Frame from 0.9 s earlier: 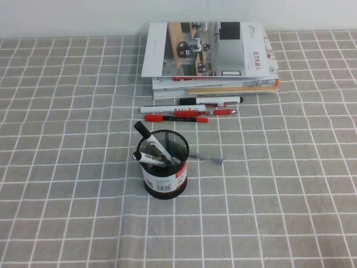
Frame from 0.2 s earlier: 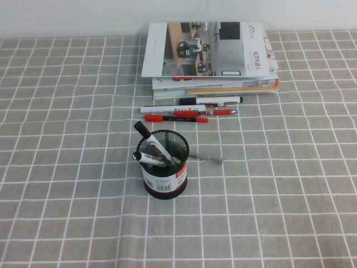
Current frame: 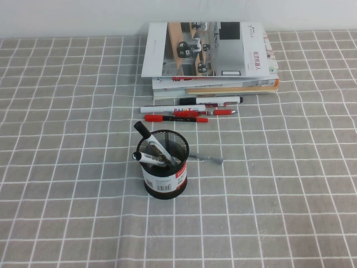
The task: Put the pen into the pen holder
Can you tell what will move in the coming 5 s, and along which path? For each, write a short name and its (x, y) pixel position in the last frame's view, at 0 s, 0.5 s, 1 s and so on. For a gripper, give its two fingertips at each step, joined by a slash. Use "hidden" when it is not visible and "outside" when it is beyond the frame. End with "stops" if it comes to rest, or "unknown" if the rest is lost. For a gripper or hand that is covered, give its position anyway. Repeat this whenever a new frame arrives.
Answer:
gray pen: (195, 156) (195, 156) (195, 156) (195, 156) (195, 156) (195, 156) (195, 156) (195, 156) (198, 151) (206, 139) (214, 113)
robot's right gripper: outside outside outside outside (281, 99)/(281, 99) (217, 105)/(217, 105) (190, 136)/(197, 123) (204, 158)/(209, 147) (203, 164)/(208, 153) (210, 159)/(211, 157) (227, 120)/(228, 119)

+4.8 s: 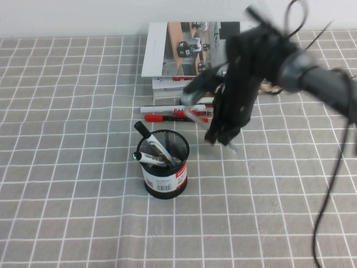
gray pen: (210, 131) (220, 85) (187, 89) (171, 88) (175, 89) (161, 128) (155, 149) (158, 149) stops
robot's right gripper: (224, 141)/(225, 139) (226, 103)/(228, 102) (172, 130)/(174, 128) (171, 128)/(173, 126) (159, 104)/(162, 103) (160, 140)/(162, 138) (167, 136)/(174, 131) (239, 137)/(239, 137) (317, 213)/(317, 213) outside outside

